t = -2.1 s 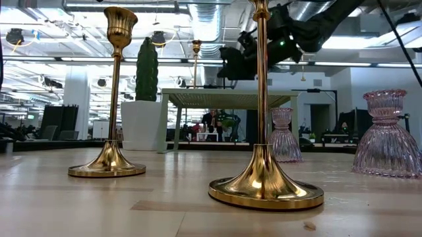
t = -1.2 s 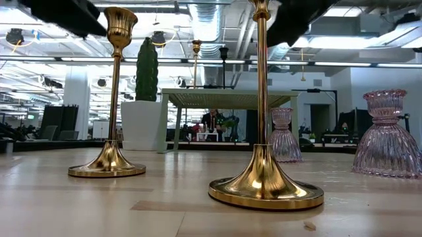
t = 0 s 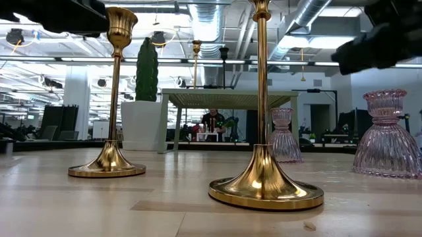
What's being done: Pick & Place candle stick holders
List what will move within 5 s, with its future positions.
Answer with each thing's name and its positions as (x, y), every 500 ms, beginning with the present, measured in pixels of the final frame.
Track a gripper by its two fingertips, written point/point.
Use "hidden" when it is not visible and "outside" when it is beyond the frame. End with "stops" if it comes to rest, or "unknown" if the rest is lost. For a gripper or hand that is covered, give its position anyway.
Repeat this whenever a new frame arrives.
pink glass candle holder: (283, 136) (283, 136) (283, 136) (283, 136) (283, 136) (283, 136) (283, 136) (283, 136) (278, 136) (277, 134) (272, 124)
robot's left gripper: (112, 21)/(112, 21) (109, 78)/(109, 78) (93, 51)/(92, 51) (94, 59)/(93, 59) stops
robot's right gripper: (334, 58)/(334, 58) (337, 57)/(337, 57) (335, 68)/(335, 68) (337, 75)/(337, 75) (333, 88)/(333, 88) (324, 98)/(324, 98) (314, 112)/(312, 113) (303, 112)/(297, 115) (278, 124)/(275, 126) (269, 118)/(267, 120) (264, 107)/(263, 110)

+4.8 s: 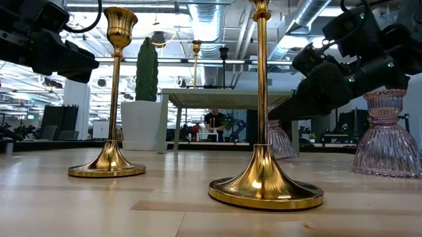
pink glass candle holder: (276, 132) (264, 113) (262, 72) (261, 71) (260, 69) (261, 78) (262, 82) stops
robot's right gripper: (267, 116)/(267, 118) (261, 91)/(261, 95) (258, 52)/(258, 56) (255, 44)/(258, 47) (257, 52)/(260, 55) (255, 71)/(258, 73) (255, 73)/(259, 75) (255, 73)/(259, 75) (253, 70)/(259, 74) (257, 51)/(263, 56) (290, 48)/(290, 50)

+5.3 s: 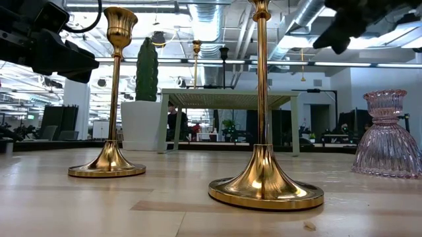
gold candlestick holder: (114, 93) (114, 93) (114, 93) (114, 93) (114, 93) (114, 93) (114, 93) (118, 94) (126, 96) (143, 87) (159, 52)
robot's left gripper: (95, 62)/(94, 62) (82, 69)/(81, 69) (87, 84)/(86, 84) (98, 121)/(79, 116) (122, 104)/(103, 99) (119, 82)/(94, 73) (129, 105)/(99, 96) (130, 116)/(112, 110) (128, 113)/(125, 112) (155, 103)/(153, 101) (168, 47)/(167, 46)
robot's right gripper: (314, 46)/(314, 47) (321, 56)/(321, 56) (318, 54)/(318, 54) (312, 44)/(312, 44) (321, 34)/(321, 34) (335, 42)/(335, 42) stops

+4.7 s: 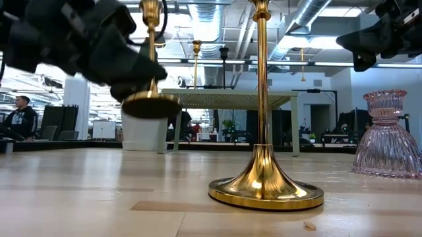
gold candlestick holder: (152, 58) (165, 46) (178, 34) (179, 46) (179, 65) (180, 66) stops
robot's left gripper: (164, 65)/(163, 64) (175, 31)/(175, 30) (190, 41)/(190, 41) (184, 58)/(185, 58) (184, 77)/(185, 77) (186, 77)/(186, 76) (186, 76)/(188, 75) (188, 76)/(191, 73) (182, 79)/(189, 77) (175, 68)/(180, 65) (149, 52)/(147, 49)
robot's right gripper: (337, 42)/(337, 42) (337, 44)/(337, 44) (337, 47)/(337, 47) (337, 49)/(337, 49) (337, 49)/(337, 49) (337, 49)/(337, 49) (337, 49)/(337, 49) (337, 50)/(337, 50) (337, 50)/(337, 50) (337, 51)/(337, 51) (337, 54)/(337, 54)

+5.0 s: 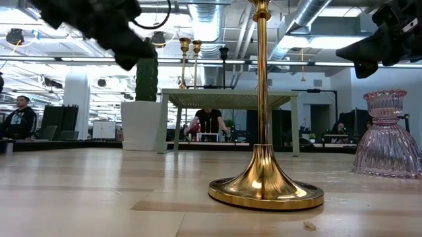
gold candlestick holder: (264, 96) (264, 96) (264, 96) (264, 96) (264, 96) (264, 96) (265, 96) (266, 96) (269, 92) (259, 87) (241, 74)
robot's left gripper: (153, 51)/(151, 47) (131, 57)/(129, 56) (208, 83)/(201, 80) (224, 63)/(198, 48) (266, 67)/(244, 46) (276, 44)/(258, 16) (278, 49)/(268, 29) (303, 50)/(298, 30) (304, 45)/(304, 43) (303, 56)/(303, 54) (249, 18)/(251, 16)

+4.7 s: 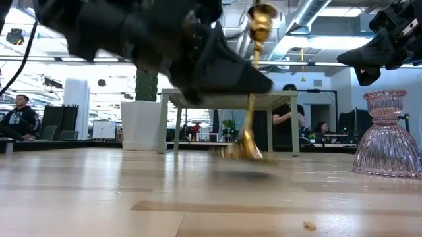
gold candlestick holder: (253, 86) (233, 66) (212, 47) (211, 55) (211, 62) (211, 65) stops
robot's left gripper: (278, 69)/(279, 67) (236, 20)/(236, 19) (219, 46)/(220, 46) (214, 56)/(215, 56) (215, 66)/(216, 66) (216, 70)/(220, 69) (216, 69)/(221, 69) (213, 70)/(222, 69) (212, 54)/(222, 52) (196, 41)/(203, 37) (201, 31)/(206, 23)

